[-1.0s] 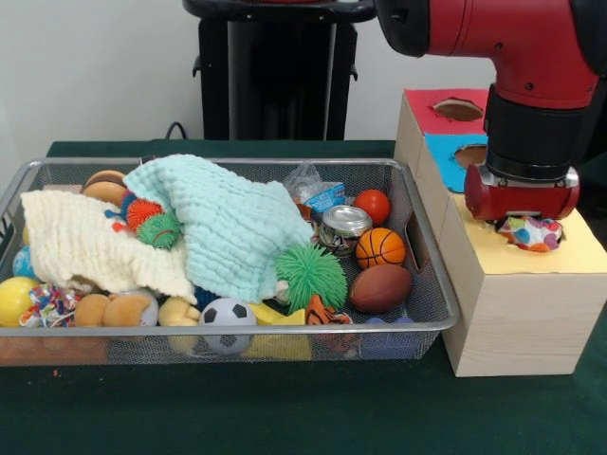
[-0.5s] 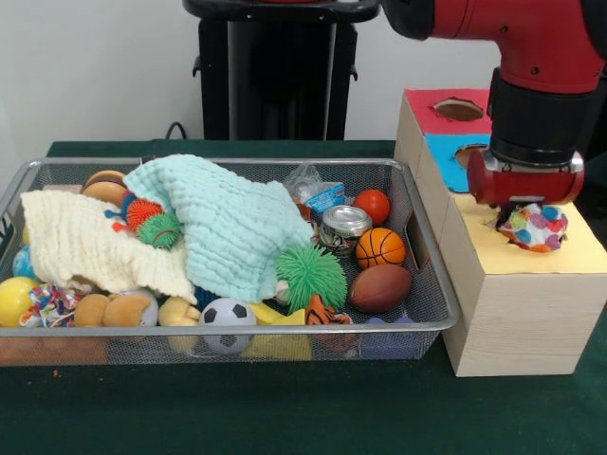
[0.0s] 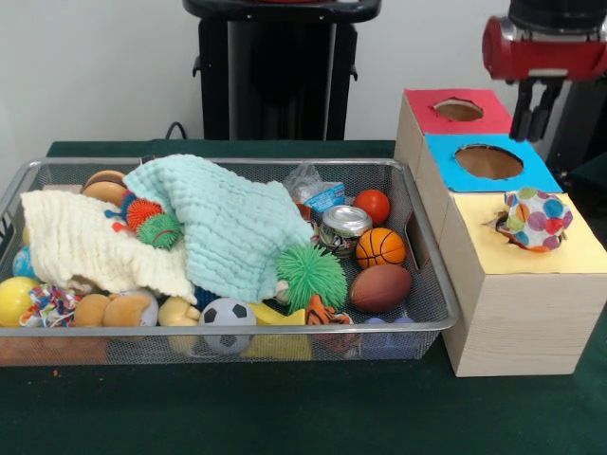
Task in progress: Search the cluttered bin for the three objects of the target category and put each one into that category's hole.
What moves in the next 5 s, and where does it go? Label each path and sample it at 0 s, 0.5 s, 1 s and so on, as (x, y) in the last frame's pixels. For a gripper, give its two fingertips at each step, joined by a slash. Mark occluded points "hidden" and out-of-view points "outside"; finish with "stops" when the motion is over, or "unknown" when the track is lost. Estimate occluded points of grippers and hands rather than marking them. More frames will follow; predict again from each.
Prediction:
robot gripper: (517, 140)/(535, 141) (411, 129)/(426, 130) (232, 162)/(255, 164) (149, 187)/(211, 190) (126, 228)/(190, 226) (74, 289)/(143, 279) (74, 335)/(140, 321) (72, 344)/(135, 331) (31, 315)/(95, 303) (5, 304)/(34, 291) (0, 308)/(41, 294)

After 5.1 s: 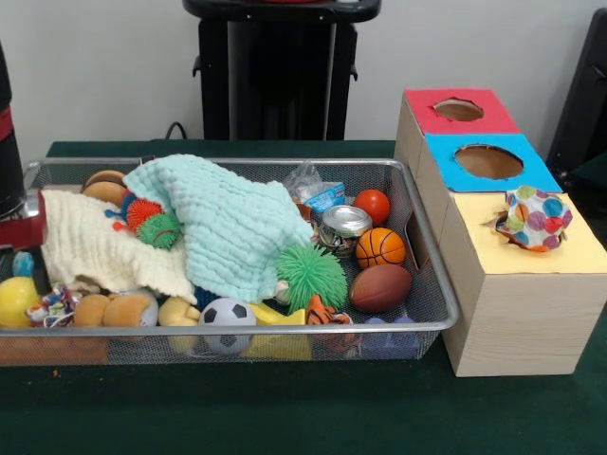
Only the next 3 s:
multicolored patterned cloth: (57, 310) (63, 307) (66, 306) (69, 307) (73, 304) (100, 274) (160, 214)
tan plush toy: (114, 316) (114, 316) (114, 316) (115, 316) (120, 315) (138, 310) (148, 314)
robot gripper: (0, 309)/(46, 296) (16, 295)/(73, 287) (34, 298)/(91, 290) (51, 298)/(91, 291) (67, 288)/(84, 284) (91, 249)/(108, 245) (143, 188)/(161, 184)

